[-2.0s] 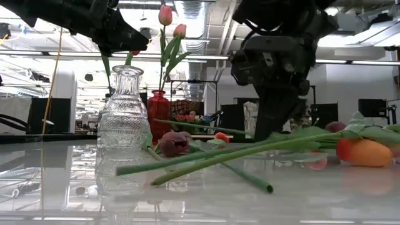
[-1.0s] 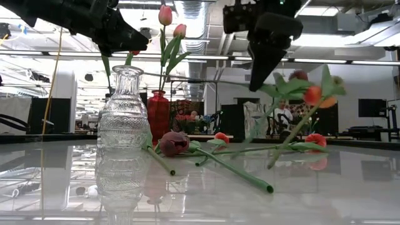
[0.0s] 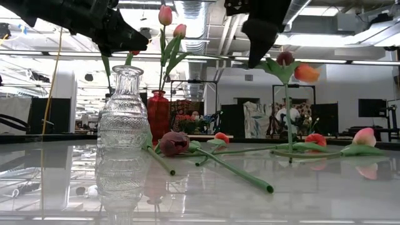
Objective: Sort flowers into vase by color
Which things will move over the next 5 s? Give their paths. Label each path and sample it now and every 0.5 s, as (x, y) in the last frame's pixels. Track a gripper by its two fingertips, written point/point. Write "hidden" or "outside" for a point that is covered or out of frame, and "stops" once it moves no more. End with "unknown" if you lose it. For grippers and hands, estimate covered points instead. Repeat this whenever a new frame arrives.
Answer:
orange tulip: (266, 66) (273, 63) (275, 61) (270, 58) (274, 47) (272, 35) (269, 30) (267, 29) (265, 29) (265, 32) (269, 30)
dark purple tulip: (287, 94) (280, 95) (269, 97) (257, 95) (258, 88) (254, 81) (251, 77) (249, 76) (248, 76) (252, 75) (263, 90)
robot's left gripper: (146, 47)/(148, 42) (146, 47)/(148, 42) (146, 47)/(148, 42) (146, 47)/(148, 42) (147, 44)/(149, 38) (166, 40)/(167, 33) (206, 53)/(210, 48) (242, 65)/(249, 61) (245, 81)/(250, 80) (252, 78)/(252, 78) (253, 80)/(254, 80)
robot's right gripper: (253, 66)/(253, 66) (268, 54)/(269, 54) (259, 54)/(260, 54) (263, 43)/(264, 43) (261, 30)/(262, 30) (252, 20)/(254, 19) (249, 15)/(250, 14) (248, 14)/(249, 13) (246, 11)/(247, 11) (246, 16)/(247, 16) (247, 23)/(248, 22)

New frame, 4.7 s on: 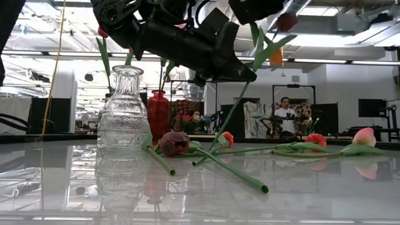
orange tulip: (265, 32) (271, 28) (277, 24) (284, 23) (289, 27) (264, 48) (236, 48) (222, 45) (222, 45) (222, 46) (226, 45)
dark purple tulip: (254, 75) (268, 100) (282, 126) (291, 141) stops
robot's left gripper: (254, 77)/(254, 77) (253, 80)/(254, 80) (244, 68)/(249, 64) (226, 49)/(230, 43) (227, 50)/(231, 43) (236, 27)/(240, 18) (232, 33)/(237, 25) (229, 41)/(235, 33) (230, 39)/(234, 34) (233, 36)/(233, 36) (233, 36)/(233, 36)
robot's right gripper: (247, 20)/(248, 20) (246, 19)/(247, 18) (246, 18)/(246, 16) (273, 19)/(274, 18) (277, 32)/(276, 30) (265, 43)/(264, 42) (241, 41)/(240, 40) (233, 32)/(232, 31) (232, 33)/(231, 31) (234, 36)/(229, 30) (231, 32)/(223, 16)

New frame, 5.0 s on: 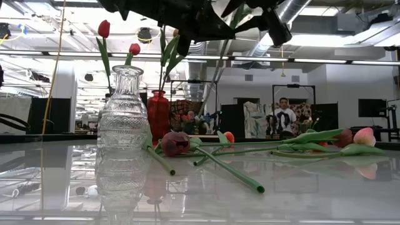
orange tulip: (226, 45) (224, 45) (204, 30) (180, 10) (151, 13) (145, 22) (141, 41) (144, 51) stops
robot's left gripper: (233, 36)/(233, 36) (228, 37)/(228, 37) (219, 18)/(219, 17) outside outside outside (154, 10)/(155, 7) (141, 5)/outside (137, 8)/(138, 2) (137, 10)/(138, 4) (136, 12)/(137, 5)
robot's right gripper: (231, 32)/(223, 16) (237, 30)/(233, 13) (245, 22)/(245, 6) (255, 16)/(258, 2) (258, 26)/(263, 21) (246, 46)/(253, 46) (240, 59)/(247, 58) (238, 59)/(244, 60) (247, 98)/(252, 98) (264, 130)/(262, 129) (279, 143)/(275, 141)

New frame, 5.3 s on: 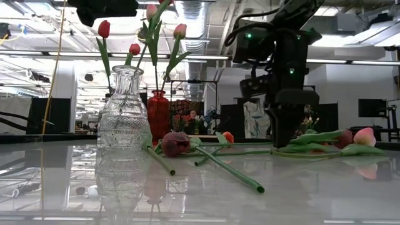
dark purple tulip: (291, 142) (301, 139) (306, 121) (298, 90) (278, 58) (255, 32) (244, 20) hidden hidden hidden hidden
dark purple tulip: (216, 161) (216, 161) (213, 160) (216, 165) (218, 168) stops
robot's left gripper: (136, 12)/(137, 6) (136, 12)/(137, 7) (136, 12)/(137, 6) (136, 11)/(137, 5) (136, 12)/(137, 5) (138, 2)/outside outside outside outside outside outside
robot's right gripper: (283, 149)/(280, 146) (282, 147)/(282, 147) (288, 130)/(287, 129) (289, 100)/(287, 100) (271, 66)/(269, 64) (253, 30)/(252, 28) (243, 12)/(242, 10) outside outside outside outside

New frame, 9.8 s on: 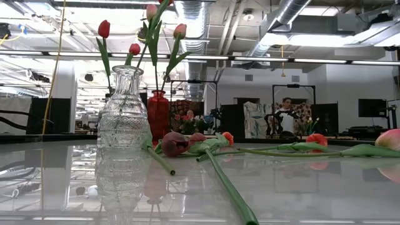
robot's left gripper: outside outside outside outside outside outside outside (98, 15)/(96, 10) (103, 21)/(103, 17) (102, 23)/(102, 19) (101, 24)/(101, 20)
robot's right gripper: outside outside outside outside outside outside (248, 18)/(249, 14) (239, 71)/(245, 71) (220, 104)/(232, 108) (217, 123)/(230, 127) (217, 144)/(230, 147)

